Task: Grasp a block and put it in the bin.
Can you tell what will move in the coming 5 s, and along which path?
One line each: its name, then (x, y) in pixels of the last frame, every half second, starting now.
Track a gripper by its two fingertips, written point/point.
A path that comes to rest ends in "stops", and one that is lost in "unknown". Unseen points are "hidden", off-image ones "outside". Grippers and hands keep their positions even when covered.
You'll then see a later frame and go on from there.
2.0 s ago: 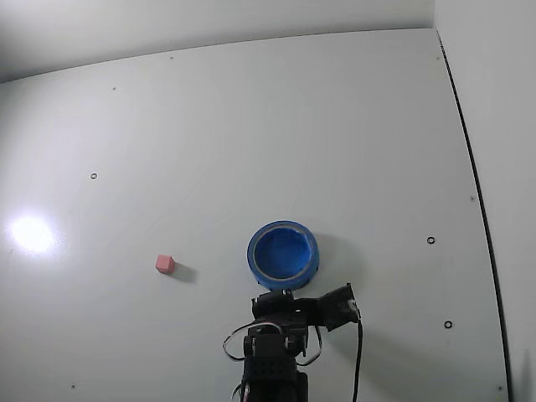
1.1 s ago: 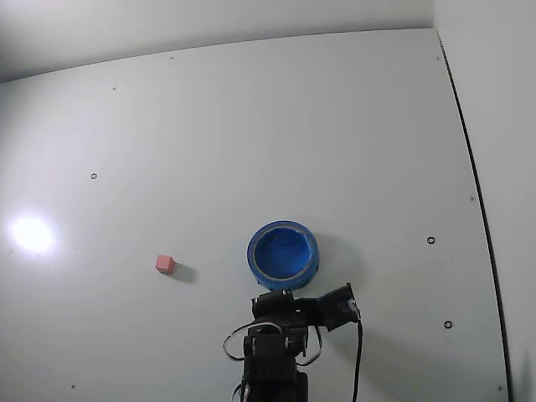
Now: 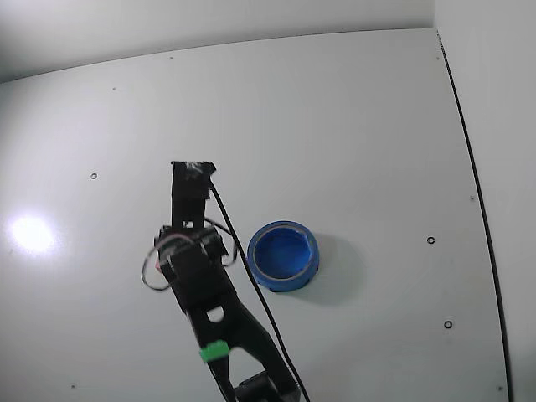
gripper: (188, 227)/(178, 256) (184, 221)/(173, 248) (155, 251)/(148, 279) (148, 241)/(141, 268) (161, 258)/(154, 285) (164, 261)/(157, 287) (168, 257)/(161, 283) (175, 249)/(167, 272) (177, 248)/(172, 257) (219, 218)/(211, 225) (278, 209)/(268, 214)

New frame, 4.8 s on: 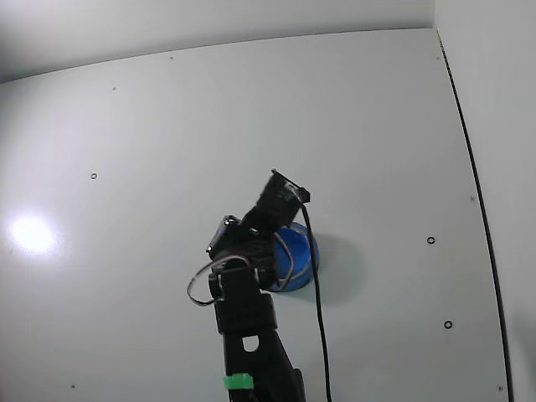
pink cube block: hidden (282, 240) (282, 241) hidden (281, 256) hidden hidden (281, 256) stops
gripper: (250, 213)/(241, 220) (288, 221)/(279, 225) (289, 224)/(279, 228) (293, 248)/(284, 252) (294, 252)/(278, 260) (290, 231)/(289, 232) (284, 218)/(284, 218) (287, 283)/(287, 283) (274, 293)/(274, 293) stops

